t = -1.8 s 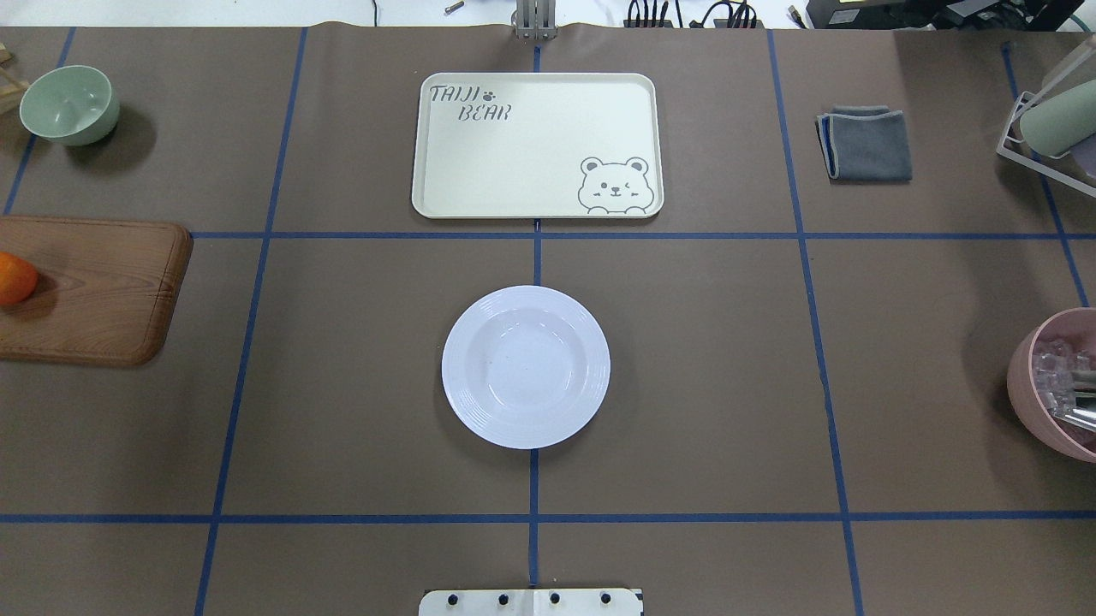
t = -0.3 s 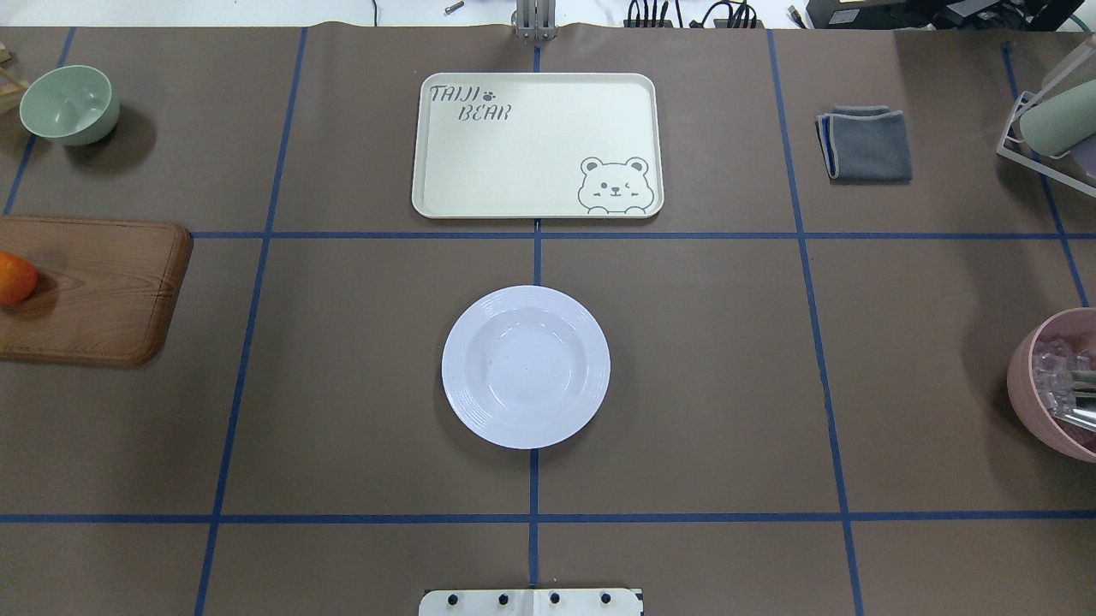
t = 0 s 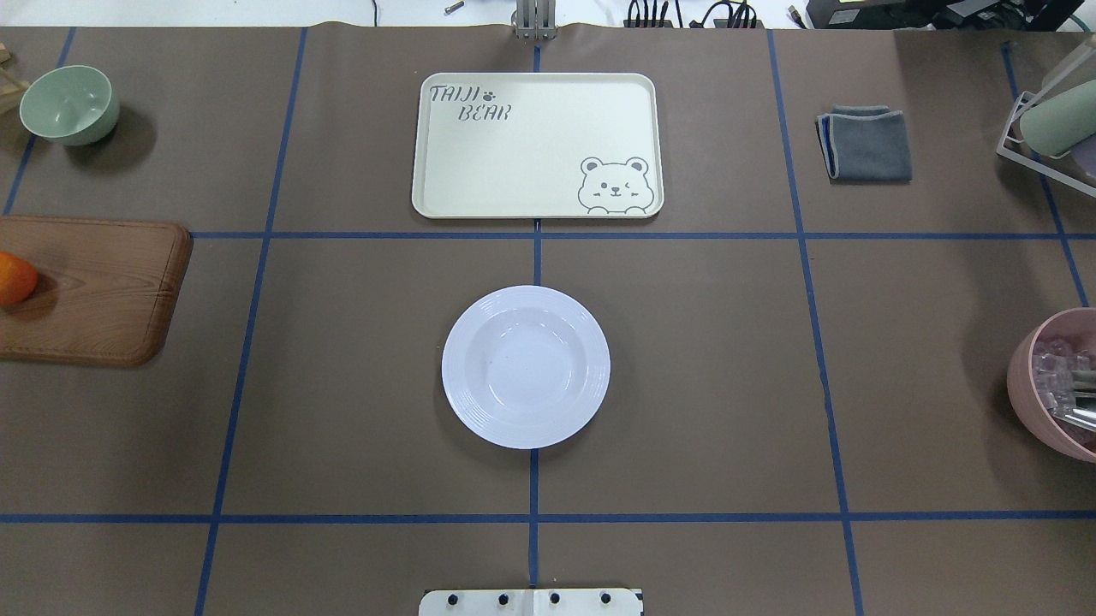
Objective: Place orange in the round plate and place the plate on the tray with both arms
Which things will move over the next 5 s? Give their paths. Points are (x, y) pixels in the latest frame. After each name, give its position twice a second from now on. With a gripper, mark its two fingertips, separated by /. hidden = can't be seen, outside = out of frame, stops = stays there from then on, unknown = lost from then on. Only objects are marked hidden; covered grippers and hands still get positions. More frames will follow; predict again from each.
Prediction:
orange: (9, 279) (9, 279) (9, 279) (9, 279) (9, 279) (9, 279) (9, 279) (14, 281) (20, 283) (25, 286) (139, 218)
robot's left gripper: outside outside outside outside outside outside/(11, 247) outside/(16, 259) outside/(23, 275) outside/(30, 285) (9, 285)/(57, 285) (114, 218)/(166, 212)

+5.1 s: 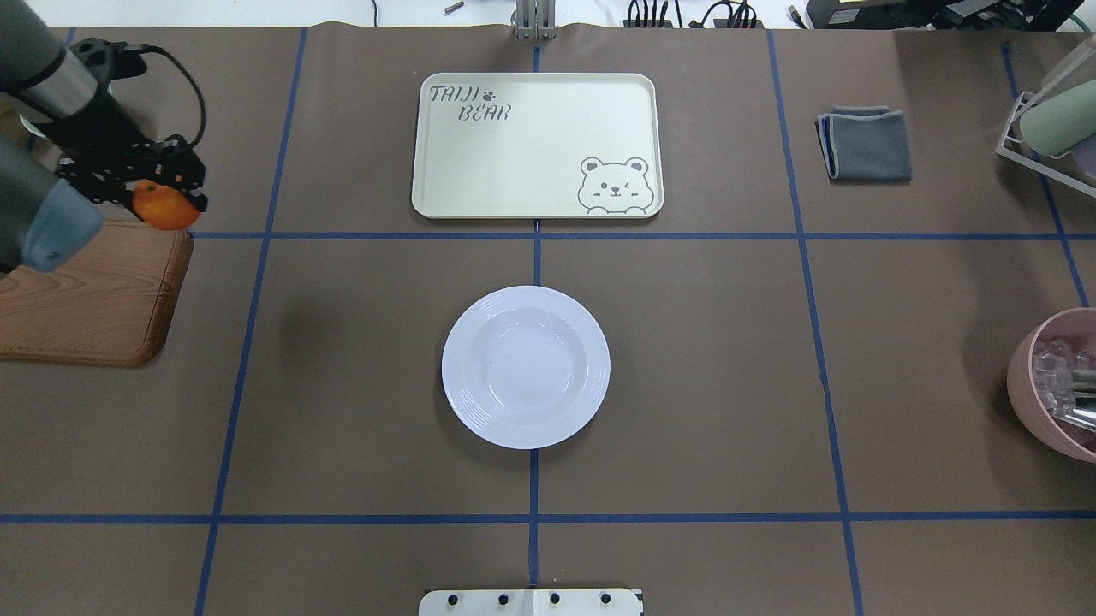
orange: (164, 204) (358, 272) (518, 336) (534, 358) stops
robot's left gripper: (153, 216)/(206, 208) (373, 280)/(425, 263) (488, 346)/(537, 327) (509, 368)/(556, 351) (502, 370)/(555, 350) (466, 322)/(532, 303) (327, 206)/(397, 188) (213, 156)/(285, 141) (196, 152)/(267, 137) (191, 156)/(263, 141) (187, 159)/(259, 144)
robot's right gripper: outside outside outside outside (1075, 173)/outside (963, 180)/(1021, 198) (813, 217)/(860, 243) (669, 283)/(706, 314) (604, 336)/(640, 365) (579, 340)/(616, 368) (563, 343)/(601, 371)

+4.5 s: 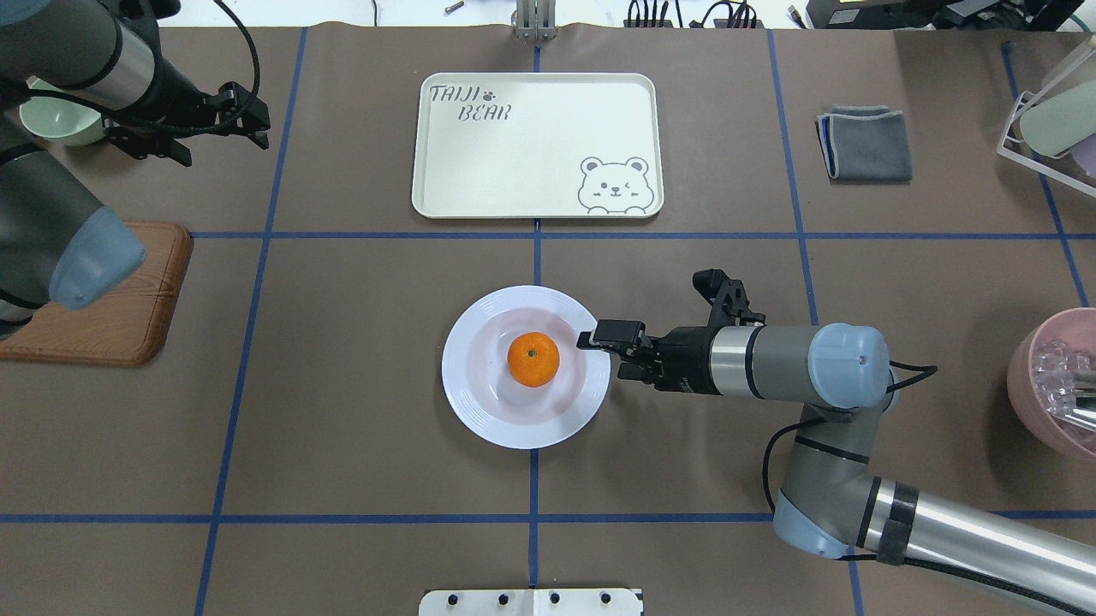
orange: (533, 359) (531, 359) (529, 358) (511, 341) (475, 304) (478, 213) (499, 118) (514, 113) (522, 116) (530, 119) (533, 120)
white round plate: (526, 366) (524, 365) (522, 365) (510, 353) (487, 327) (495, 230) (511, 131) (526, 124) (534, 128) (540, 133) (543, 135)
robot's left gripper: (190, 156)/(262, 141) (187, 159)/(258, 144) (186, 160)/(258, 145) (185, 161)/(257, 146) (185, 161)/(257, 146) (185, 162)/(257, 147) (186, 163)/(257, 148) (186, 164)/(258, 149) (188, 167)/(259, 152) (188, 167)/(259, 152) (161, 182)/(233, 168)
robot's right gripper: (578, 340)/(615, 368) (561, 344)/(599, 371) (543, 347)/(582, 374) (541, 338)/(560, 353) (538, 320)/(541, 323) (549, 234)/(552, 238) (559, 142)/(561, 147) (566, 134)/(568, 138) (587, 133)/(597, 148) (679, 131)/(721, 159) (873, 159)/(936, 171)

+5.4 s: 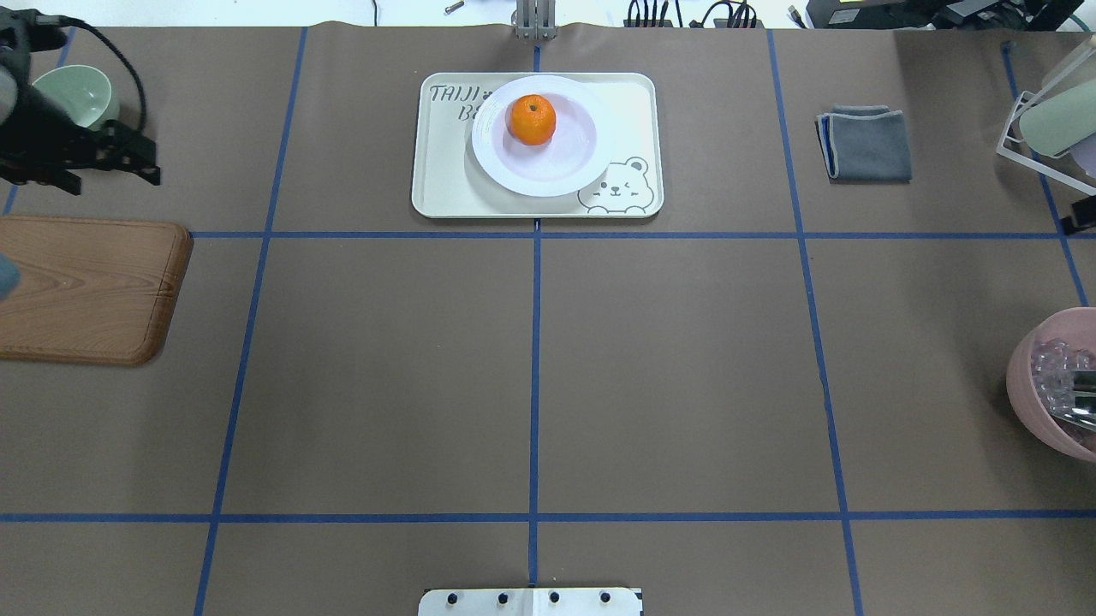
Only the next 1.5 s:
robot's left gripper: (77, 185)/(152, 178) outside outside outside
robot's right gripper: (1055, 229)/outside outside outside outside

